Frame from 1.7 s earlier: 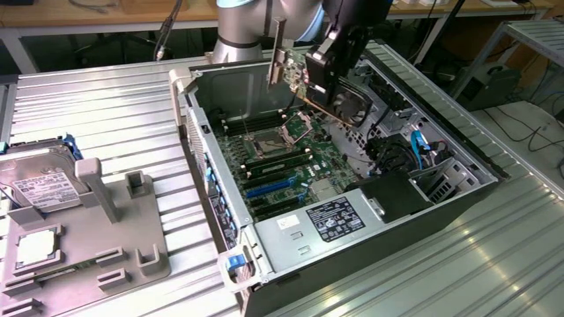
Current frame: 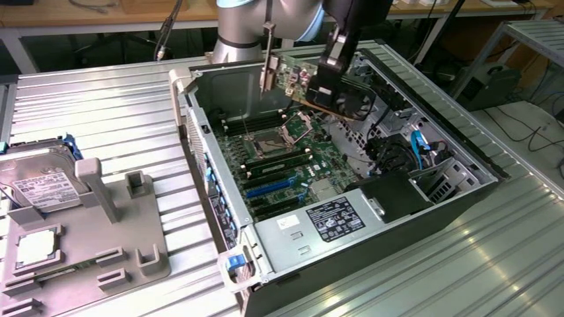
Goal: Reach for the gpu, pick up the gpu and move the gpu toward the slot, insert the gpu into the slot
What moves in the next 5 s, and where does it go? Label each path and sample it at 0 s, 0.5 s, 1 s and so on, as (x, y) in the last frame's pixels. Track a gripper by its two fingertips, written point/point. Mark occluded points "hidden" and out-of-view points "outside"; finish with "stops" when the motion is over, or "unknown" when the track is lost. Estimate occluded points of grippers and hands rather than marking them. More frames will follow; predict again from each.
green graphics card: (316, 85) (316, 85) (316, 86) (316, 86) (316, 88) (316, 89) (316, 91) (315, 95) (314, 98) (313, 102) (311, 106)
gripper: (327, 95)/(324, 102) (326, 95)/(324, 102) (326, 95)/(325, 102) (324, 94)/(324, 102) (324, 94)/(325, 102) (323, 94)/(325, 102) (322, 95)/(326, 103) (321, 99)/(325, 107) (319, 101)/(323, 110) (317, 104)/(323, 112) (316, 105)/(321, 113)

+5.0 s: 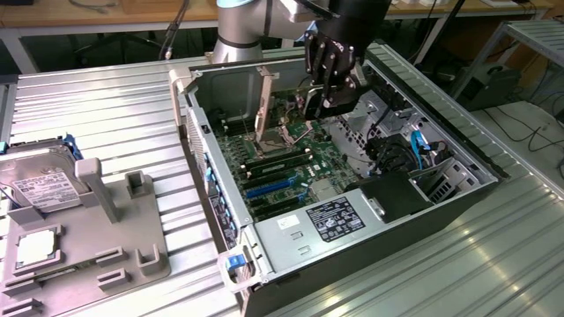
green graphics card: (311, 106) (308, 110) (305, 115) (301, 120) (299, 123) (296, 127) (293, 131) (290, 135) (286, 138) (283, 143) (281, 147)
gripper: (316, 105)/(321, 113) (313, 109)/(318, 117) (310, 114)/(316, 122) (307, 118)/(313, 126) (302, 123)/(307, 131) (300, 127)/(305, 135) (299, 129)/(304, 137) (298, 132)/(302, 140) (294, 136)/(298, 144) (289, 141)/(293, 149) (288, 145)/(292, 153)

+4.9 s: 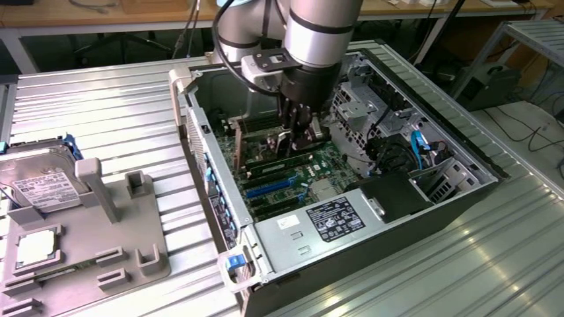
green graphics card: (281, 146) (279, 150) (278, 154) (276, 158) (275, 161) (274, 164) (273, 167) (271, 170) (270, 172) stops
gripper: (288, 144)/(293, 153) (287, 148)/(291, 156) (286, 151)/(291, 158) (285, 153)/(289, 161) (283, 157)/(287, 165) (282, 160)/(286, 168) (281, 163)/(286, 171) (281, 166)/(285, 174) (278, 169)/(283, 177) (277, 171)/(281, 179) (275, 173)/(279, 181)

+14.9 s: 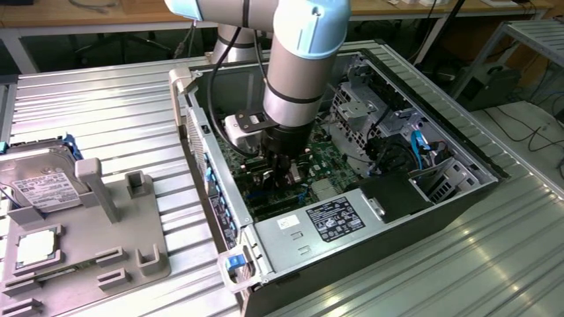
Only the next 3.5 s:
gripper: (271, 180)/(275, 188) (271, 180)/(275, 188) (270, 181)/(274, 189) (270, 181)/(274, 189) (270, 178)/(275, 189) (272, 169)/(278, 181) (274, 161)/(280, 172) (276, 164)/(278, 169)

